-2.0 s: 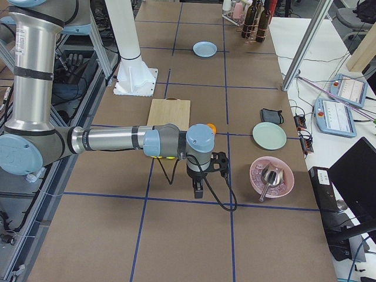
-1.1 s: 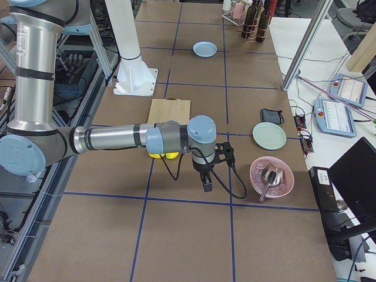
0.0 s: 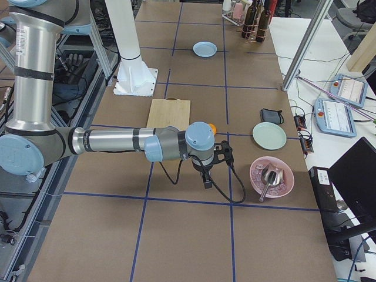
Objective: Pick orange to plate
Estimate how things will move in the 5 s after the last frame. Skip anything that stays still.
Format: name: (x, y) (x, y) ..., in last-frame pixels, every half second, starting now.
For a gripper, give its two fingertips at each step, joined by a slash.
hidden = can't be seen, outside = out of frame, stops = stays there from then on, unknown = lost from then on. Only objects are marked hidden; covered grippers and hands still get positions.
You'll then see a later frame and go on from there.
light blue plate: (205, 49) (205, 49) (205, 49) (205, 49) (207, 50) (211, 53) (215, 56) (215, 63) (212, 74) (209, 84) (209, 84)
right gripper: outside outside (214, 31)/(214, 29) (211, 39)/(211, 37) (210, 45)/(210, 43) (212, 47)/(212, 45) (215, 49)/(215, 47) (214, 56)/(214, 54) (211, 66)/(211, 64) (208, 76)/(208, 74) (214, 53)/(215, 51)

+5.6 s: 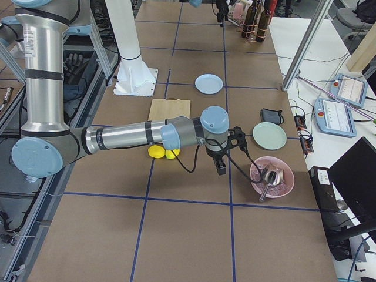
orange fruit: hidden hidden hidden (209, 130) (209, 130) (210, 125) (211, 120) (212, 111) (212, 94) (212, 81) (211, 82)
left gripper: (222, 175)/(221, 170) (220, 157)/(218, 153) (217, 140)/(216, 136) (215, 129)/(213, 124) (213, 132)/(210, 127) (214, 129)/(211, 122) (214, 125)/(212, 118) (214, 116)/(213, 109) (213, 99)/(213, 92) (213, 86)/(213, 79) (213, 85)/(213, 79)

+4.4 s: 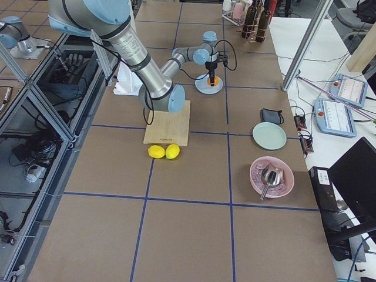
left gripper: (213, 86)/(213, 79) (213, 85)/(213, 79) (214, 84)/(213, 78) (220, 89)/(220, 84) (238, 109)/(242, 106) (228, 145)/(230, 141) (217, 181)/(218, 177) (209, 205)/(209, 201) (203, 211)/(204, 206) (199, 215)/(200, 210) (199, 215)/(200, 210)

